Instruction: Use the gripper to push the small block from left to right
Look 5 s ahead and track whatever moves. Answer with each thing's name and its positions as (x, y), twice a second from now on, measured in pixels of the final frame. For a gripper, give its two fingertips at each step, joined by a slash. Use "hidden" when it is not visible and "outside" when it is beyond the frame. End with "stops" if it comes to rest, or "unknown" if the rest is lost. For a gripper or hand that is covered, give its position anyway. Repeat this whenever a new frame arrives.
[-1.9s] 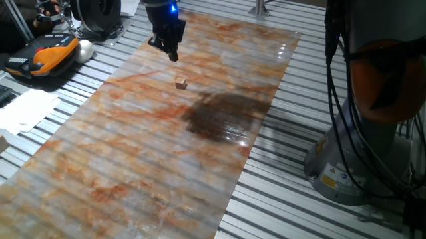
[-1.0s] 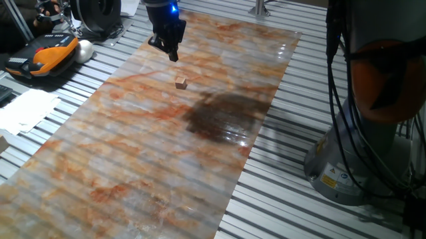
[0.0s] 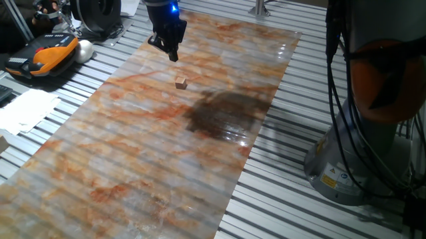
gripper: (174, 59)/(174, 59) (174, 59)/(174, 59) (174, 59)/(174, 59) (174, 59)/(174, 59) (174, 59)/(174, 59) (175, 57)/(175, 57) (178, 57)/(178, 57) (178, 56)/(178, 56) (178, 56)/(178, 56) (176, 51)/(176, 51) (183, 49)/(183, 49)

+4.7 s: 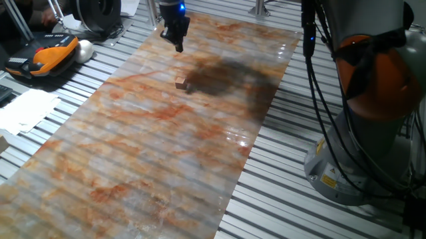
gripper: (179, 50)/(179, 50) (184, 50)/(184, 50) (183, 52)/(183, 52) (180, 58)/(180, 58) (180, 60)/(180, 60) (180, 60)/(180, 60) (180, 60)/(180, 60) (178, 62)/(178, 62) (180, 70)/(180, 70) (180, 74)/(180, 74) (180, 78)/(180, 78)

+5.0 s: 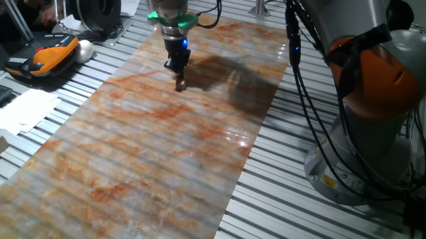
small wooden block: (181, 85) (180, 86) (180, 86) (180, 87) (180, 88) (179, 89) (178, 92) (176, 94) (174, 96) (171, 100) (168, 102)
gripper: (180, 78)/(180, 78) (179, 80)/(179, 80) (180, 79)/(180, 79) (180, 80)/(180, 80) (181, 81)/(181, 81) (181, 83)/(181, 83) (180, 87)/(180, 87) (178, 87)/(178, 87) (177, 91)/(177, 91) (173, 92)/(173, 92) (171, 95)/(171, 95)

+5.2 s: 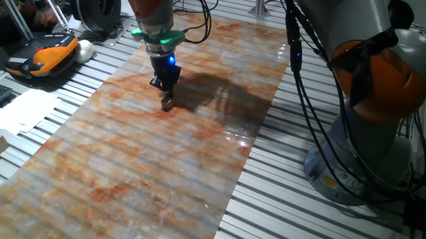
small wooden block: (167, 104) (164, 108) (161, 112) (158, 116) (154, 121) (150, 125) (148, 127) (148, 127) (148, 127) (147, 127) (144, 131)
gripper: (170, 96)/(170, 96) (167, 101)/(167, 101) (165, 105)/(165, 105) (161, 109)/(161, 109) (158, 114)/(158, 114) (155, 119)/(155, 119) (153, 122)/(153, 122) stops

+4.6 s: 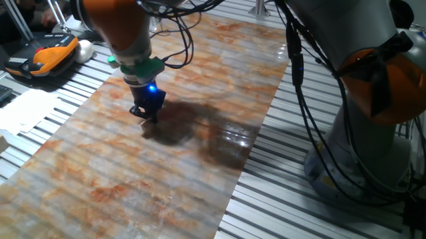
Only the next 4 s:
small wooden block: (147, 127) (143, 132) (138, 136) (134, 141) (129, 146) (126, 149) stops
gripper: (154, 121)/(154, 121) (149, 123)/(149, 123) (144, 128)/(144, 128) (140, 135)/(140, 135) (135, 140)/(135, 140) (132, 142)/(132, 142) (132, 145)/(132, 145) (135, 130)/(135, 130) (145, 112)/(145, 112)

